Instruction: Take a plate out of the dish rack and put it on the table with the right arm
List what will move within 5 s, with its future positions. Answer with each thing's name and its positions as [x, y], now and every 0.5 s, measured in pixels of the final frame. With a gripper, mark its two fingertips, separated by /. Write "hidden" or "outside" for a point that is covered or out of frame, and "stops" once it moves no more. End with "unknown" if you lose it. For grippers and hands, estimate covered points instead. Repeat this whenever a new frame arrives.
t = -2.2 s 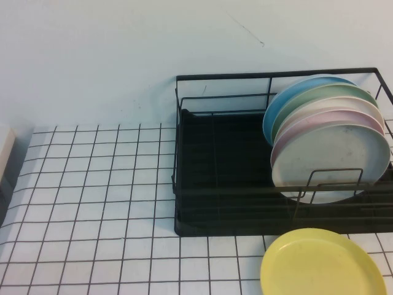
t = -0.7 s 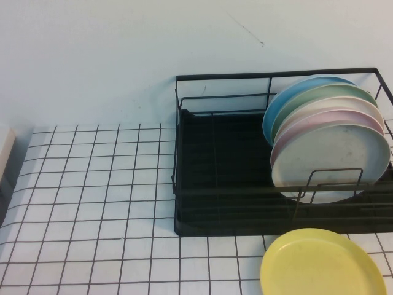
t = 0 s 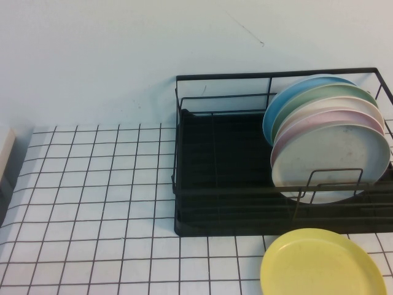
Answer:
gray plate: [331, 163] [331, 163] [331, 163] [331, 163] [331, 163] [331, 163] [331, 163] [333, 164] [334, 163] [333, 143] [332, 130]
right gripper: outside outside outside outside outside outside outside [367, 152]/[376, 142] [357, 147]/[362, 147] [361, 125]/[363, 128] [368, 114]/[369, 119]

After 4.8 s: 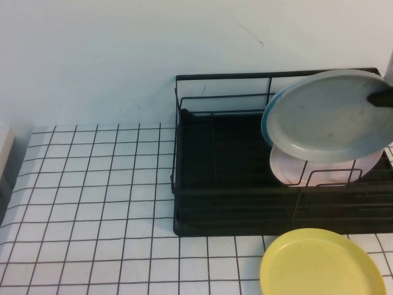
gray plate: [333, 116] [330, 152] [328, 189] [325, 226] [325, 238] [324, 250] [324, 260] [325, 262] [324, 268] [322, 275] [322, 278]
right gripper: [368, 98]/[370, 103] [368, 138]/[369, 143] [368, 177]/[369, 183] [368, 216]/[368, 223] [364, 232]/[364, 238] [360, 247]/[361, 253] [357, 258]/[357, 264] [356, 254]/[357, 262] outside outside outside

